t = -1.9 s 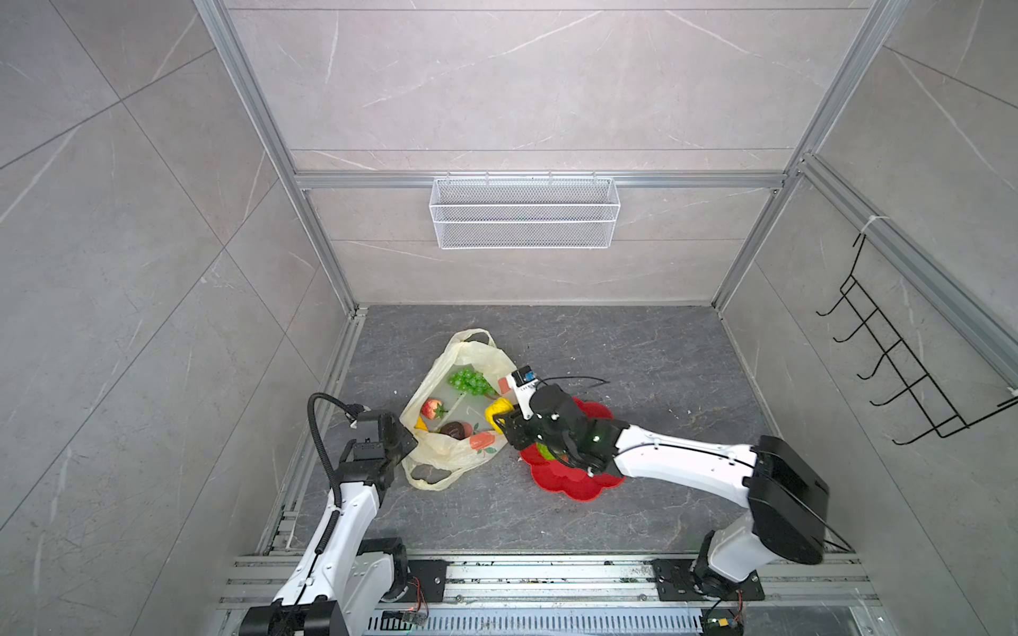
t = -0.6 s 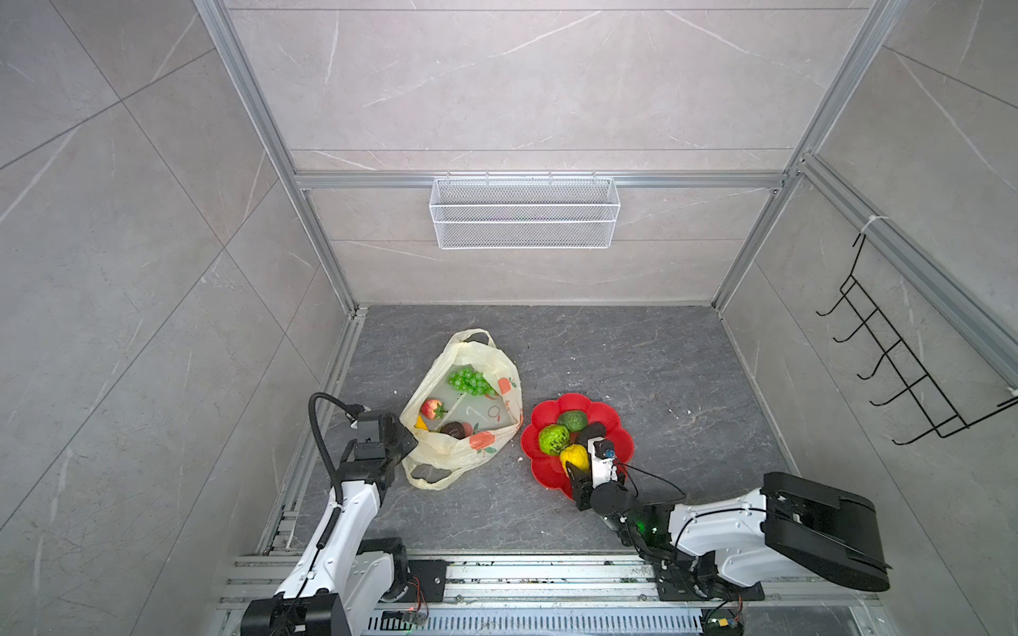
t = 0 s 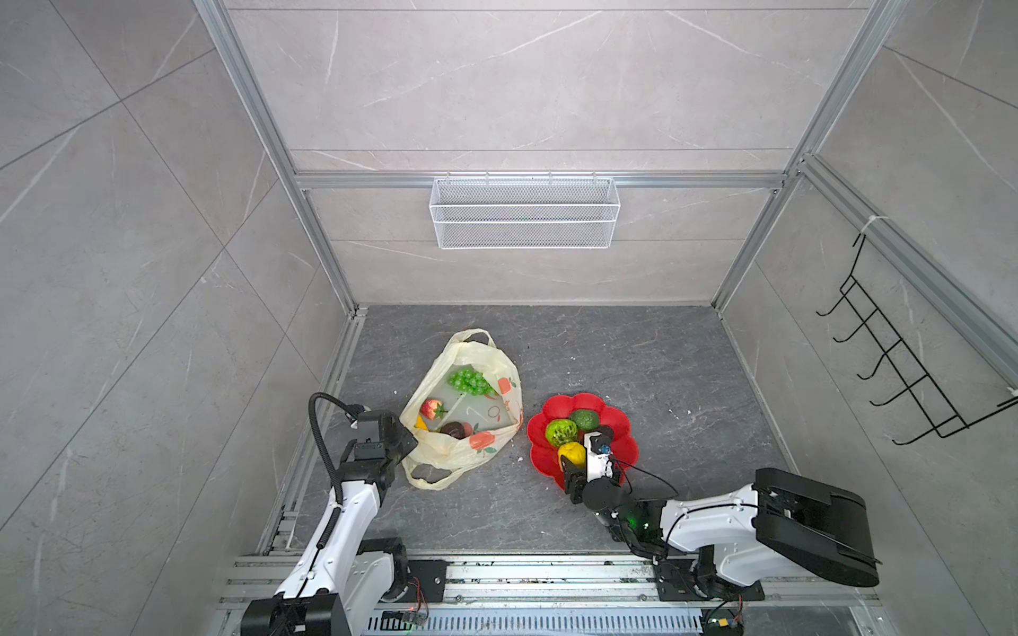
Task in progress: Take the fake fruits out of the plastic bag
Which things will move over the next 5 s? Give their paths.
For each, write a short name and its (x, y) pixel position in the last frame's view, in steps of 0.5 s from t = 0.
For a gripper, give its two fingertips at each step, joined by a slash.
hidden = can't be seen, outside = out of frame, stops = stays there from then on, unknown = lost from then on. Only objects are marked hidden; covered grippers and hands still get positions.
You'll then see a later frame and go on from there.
dark purple fake mangosteen: (452, 431) (452, 431) (452, 431) (452, 431) (453, 431) (455, 431) (455, 419) (452, 426) hidden hidden (486, 421)
right gripper: (565, 463)/(587, 456) (566, 460)/(590, 455) (556, 452)/(580, 447) (506, 423)/(520, 413) (480, 429)/(491, 416) (453, 436)/(461, 418) (452, 424)/(464, 410) (442, 433)/(454, 418) (438, 434)/(451, 420) (443, 434)/(457, 421) (479, 429)/(488, 413)

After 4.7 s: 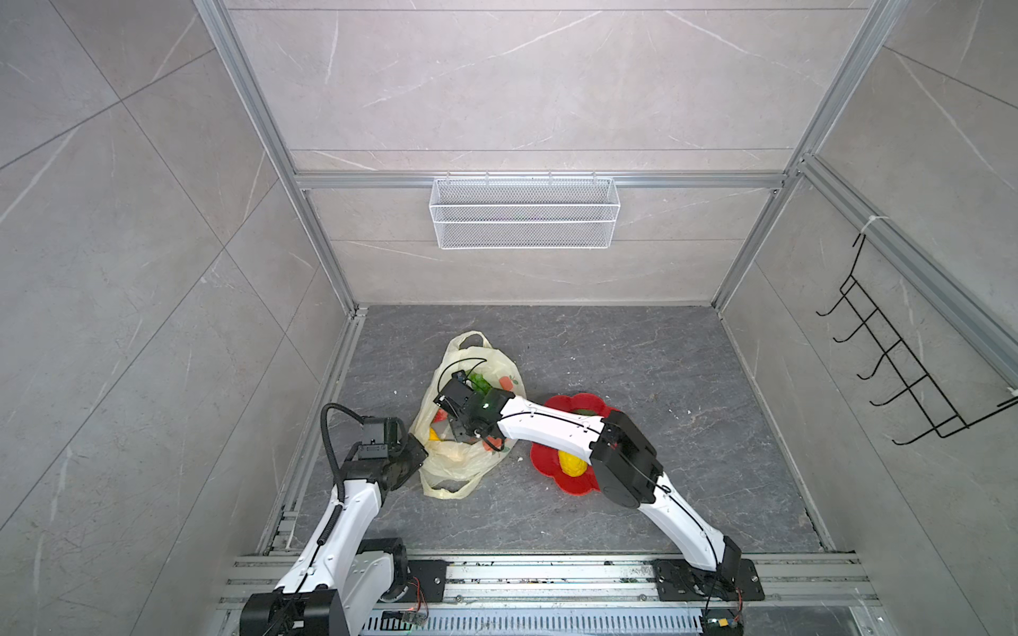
dark purple fake mangosteen: (460, 426) (503, 417) (547, 421) (583, 445) (596, 460) stops
right gripper: (452, 434)/(464, 420) (496, 426)/(503, 408) (539, 430)/(544, 410) (573, 452)/(581, 434) (589, 466)/(596, 447) (593, 470)/(598, 447) (596, 474)/(600, 447) (587, 463)/(591, 437) (569, 444)/(574, 421) (498, 422)/(504, 402) (458, 411)/(464, 393)

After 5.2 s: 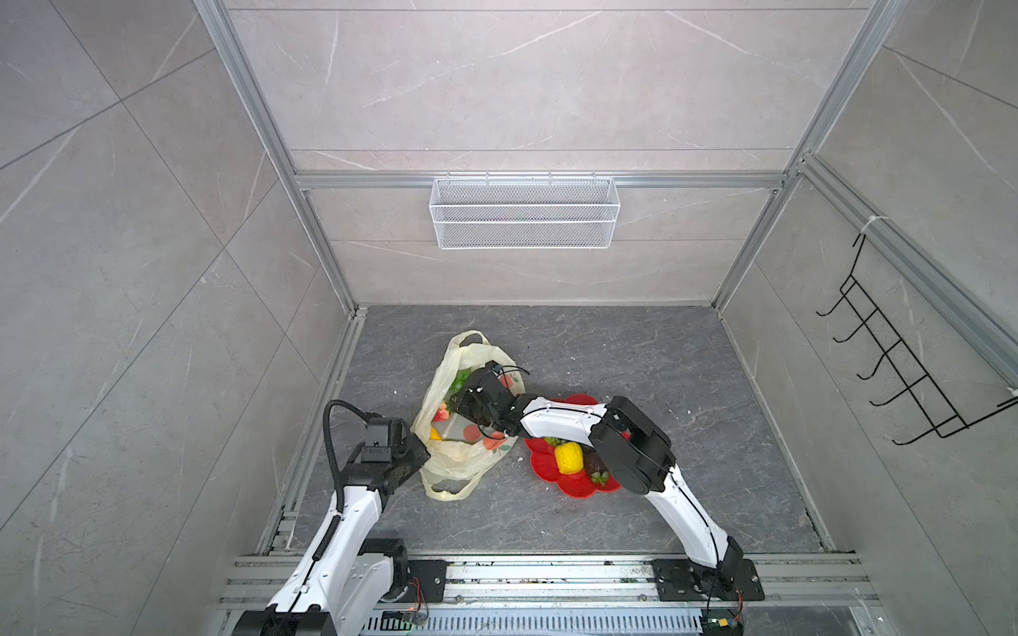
right gripper: (452, 410)/(458, 393) (452, 409)/(460, 393) (448, 416)/(456, 398) (446, 414)/(454, 397) (442, 417)/(449, 399) (429, 429)/(437, 410) (431, 425)/(440, 409) (451, 419)/(457, 403) (526, 427)/(535, 412) (554, 455)/(567, 444) (545, 461)/(560, 453)

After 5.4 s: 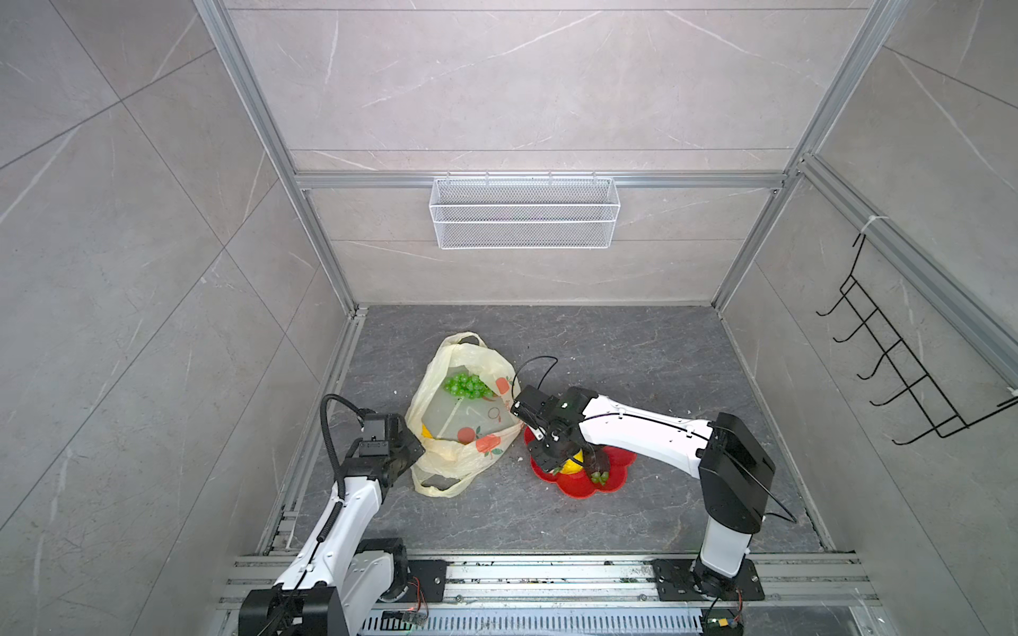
yellow fake banana: (436, 442) (436, 442) (436, 445) (436, 445) (436, 446) (440, 444) (447, 441) (455, 435) (459, 425) (475, 427) (530, 436)
right gripper: (538, 466)/(555, 460) (531, 461)/(553, 467) (471, 434)/(490, 450) (434, 432)/(451, 448) (423, 435)/(439, 450) (422, 439)/(437, 453) (426, 437)/(440, 448) (432, 431)/(444, 443) (433, 420)/(445, 433) (447, 421)/(459, 435) (507, 431)/(519, 447)

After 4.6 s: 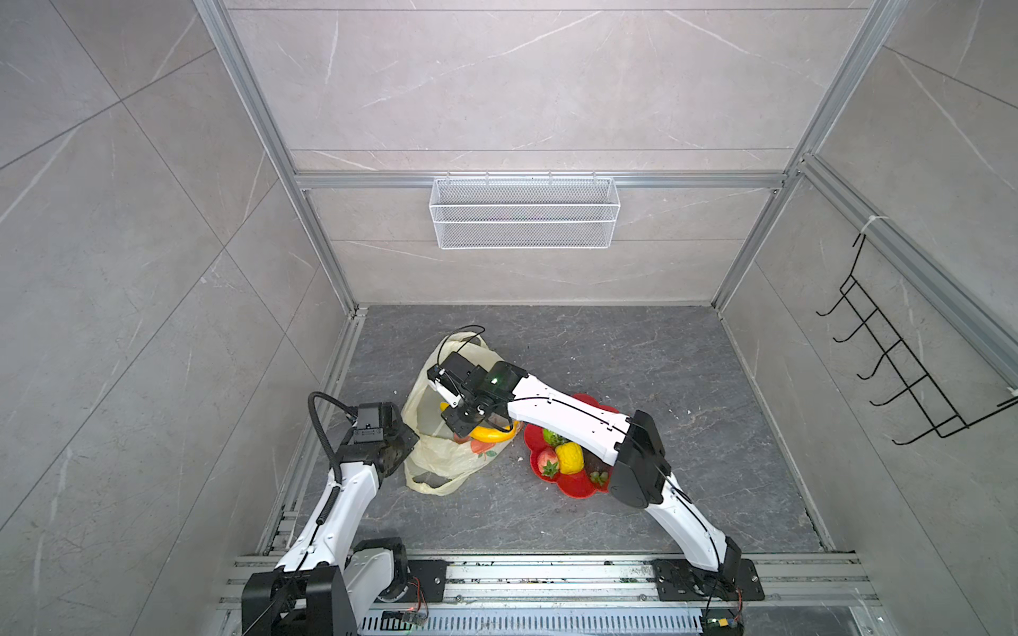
yellow fake banana: (479, 428) (542, 438) (576, 461) (579, 463) (578, 479) stops
left gripper: (417, 434)/(420, 440) (417, 434)/(420, 440) (417, 434)/(420, 440) (418, 434)/(421, 440) (418, 434)/(422, 440) (418, 434)/(422, 440) (418, 434)/(422, 440) (418, 434)/(422, 440) (422, 436)/(426, 443) (435, 442)/(440, 449) (433, 450)/(438, 456)
right gripper: (450, 421)/(463, 436) (522, 433)/(533, 450) (561, 455)/(571, 474) (569, 459)/(579, 480) (569, 474)/(580, 494) (569, 475)/(581, 494) (567, 477)/(582, 496) (561, 482)/(583, 500) (538, 459)/(559, 479) (478, 420)/(491, 440) (446, 401)/(462, 420)

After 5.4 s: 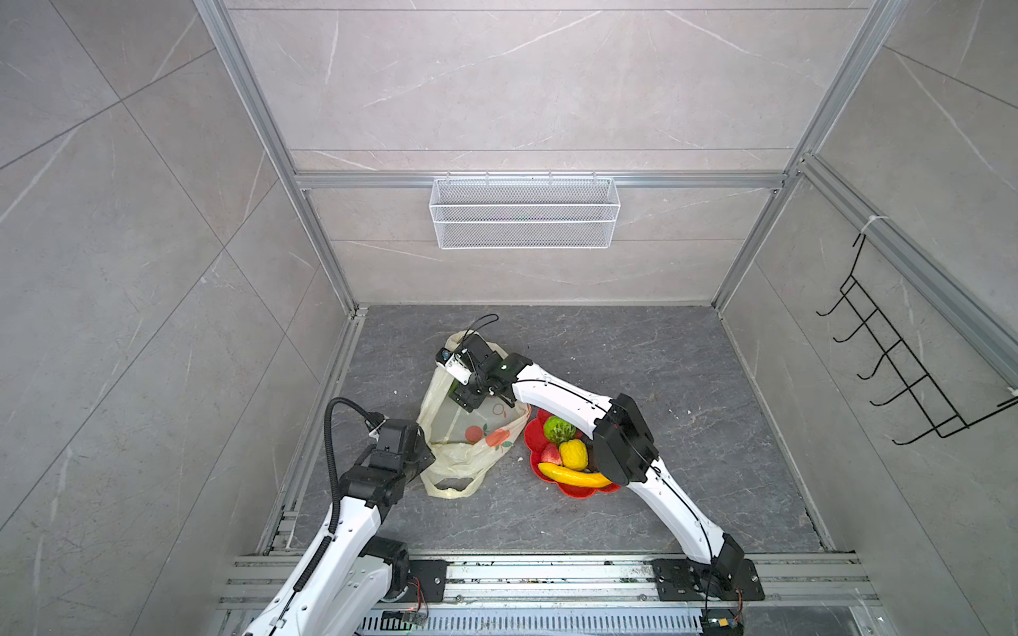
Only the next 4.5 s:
green fake grape bunch: (469, 390) (468, 392) (470, 395) (470, 400) (469, 408) (469, 418) (468, 421) (471, 418) (521, 412) (563, 413)
cream plastic bag: (471, 417) (466, 416) (465, 422) (464, 427) (461, 432) (457, 440) (457, 440) (456, 438) (455, 432) (455, 429)
left gripper: (431, 453)/(434, 460) (426, 454)/(429, 461) (425, 450)/(428, 456) (424, 446)/(427, 452) (422, 444)/(425, 450) (420, 442)/(423, 449) (420, 438)/(423, 444) stops
right gripper: (450, 394)/(471, 410) (452, 393)/(472, 407) (458, 399)/(477, 409) (460, 403)/(479, 412) (460, 408)/(479, 418) (461, 416)/(480, 426) (459, 420)/(479, 430) (462, 416)/(482, 427) (515, 410)/(530, 423) (560, 412)/(573, 429)

